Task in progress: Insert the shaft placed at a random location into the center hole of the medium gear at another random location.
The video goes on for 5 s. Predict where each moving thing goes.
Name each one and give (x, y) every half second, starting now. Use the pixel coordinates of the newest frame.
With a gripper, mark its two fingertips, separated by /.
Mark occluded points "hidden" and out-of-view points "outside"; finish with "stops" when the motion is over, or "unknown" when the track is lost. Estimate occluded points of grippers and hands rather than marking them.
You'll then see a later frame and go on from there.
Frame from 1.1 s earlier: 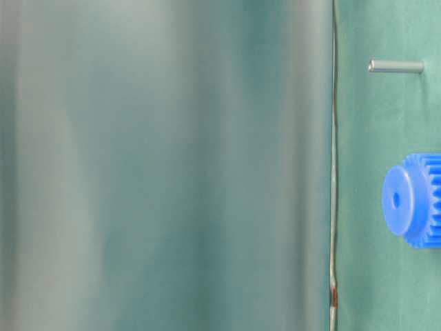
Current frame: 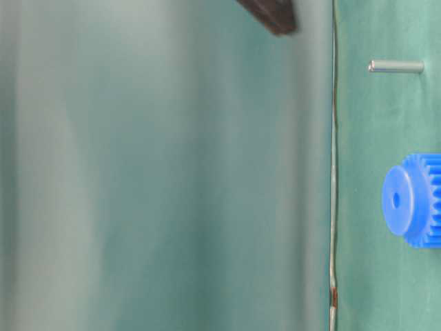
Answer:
silver metal shaft: (396, 66) (396, 66) (396, 66) (393, 66) (341, 74) (327, 72) (332, 112) (343, 196) (351, 203) (367, 205) (355, 202)
black robot gripper: (291, 32)/(278, 34) (375, 72)/(351, 67) (385, 83)/(364, 76) (378, 80)/(371, 79) (324, 88)/(319, 85) (310, 86)/(306, 84) (313, 126)/(309, 123) (322, 211)/(318, 207) (329, 219)/(325, 215) (345, 223)/(341, 219) (332, 219)/(328, 215)

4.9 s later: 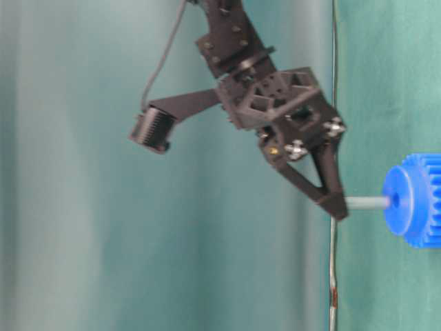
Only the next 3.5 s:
silver metal shaft: (362, 203) (348, 200) (367, 201) (370, 202) (366, 203) (383, 202) (401, 200) (407, 200)
black robot gripper: (340, 220)/(336, 216) (326, 218)/(321, 214) (344, 220)/(340, 216) (347, 224)/(343, 220) (343, 222)/(339, 218) (361, 221)/(356, 217) (379, 219)/(374, 215) (385, 218)/(380, 214)

